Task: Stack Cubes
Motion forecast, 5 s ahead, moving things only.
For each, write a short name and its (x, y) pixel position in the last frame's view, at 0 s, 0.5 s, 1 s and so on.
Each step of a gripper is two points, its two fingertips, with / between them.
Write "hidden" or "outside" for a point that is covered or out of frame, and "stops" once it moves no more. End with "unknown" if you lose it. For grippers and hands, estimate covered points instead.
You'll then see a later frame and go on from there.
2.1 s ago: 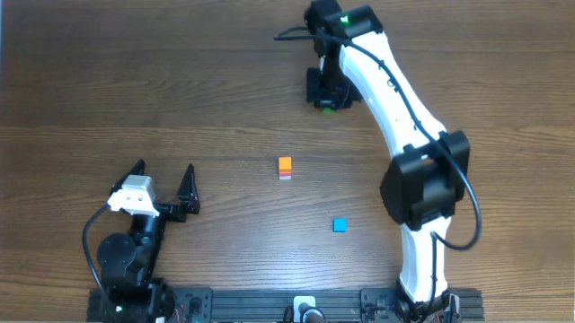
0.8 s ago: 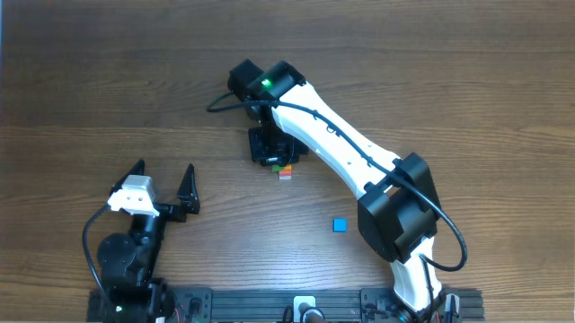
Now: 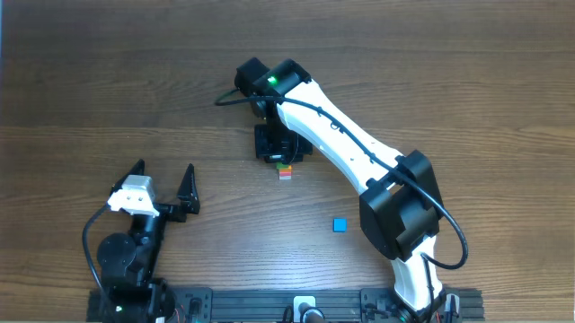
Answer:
robot's right gripper: (279, 163)/(287, 163) (282, 166)/(290, 166) (281, 162)/(290, 162) (281, 162)/(290, 161) (281, 162)/(290, 161) (280, 162)/(292, 162) (273, 163)/(300, 161) (269, 149)/(314, 147) (328, 174)/(375, 172) (324, 211)/(366, 206) (323, 227)/(364, 225)

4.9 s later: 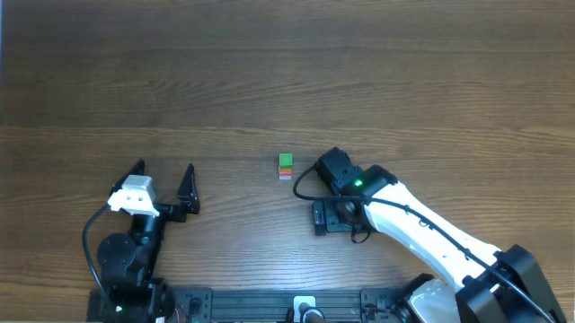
robot's right gripper: (323, 225)/(364, 223) (323, 228)/(360, 228) (327, 228)/(347, 228) (328, 228)/(346, 228) (330, 228)/(344, 228) (332, 228)/(342, 228) (331, 214)/(340, 214) (307, 147)/(317, 147) (281, 158)/(290, 157) stops

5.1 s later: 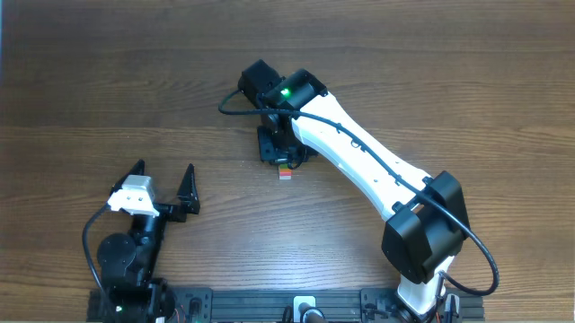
robot's right gripper: (280, 159)/(289, 158) (281, 159)/(290, 158) (281, 158)/(291, 157) (281, 159)/(291, 158) (280, 159)/(292, 158) (277, 161)/(296, 158) (263, 150)/(306, 145) (355, 66)/(406, 63) (422, 49)/(489, 46) (423, 140)/(483, 142) (402, 164)/(455, 163)

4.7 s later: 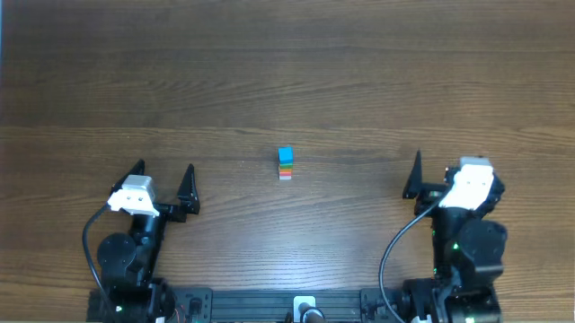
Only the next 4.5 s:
robot's right gripper: (419, 153)/(476, 157) (394, 164)/(445, 160) (387, 167)/(436, 163) stops

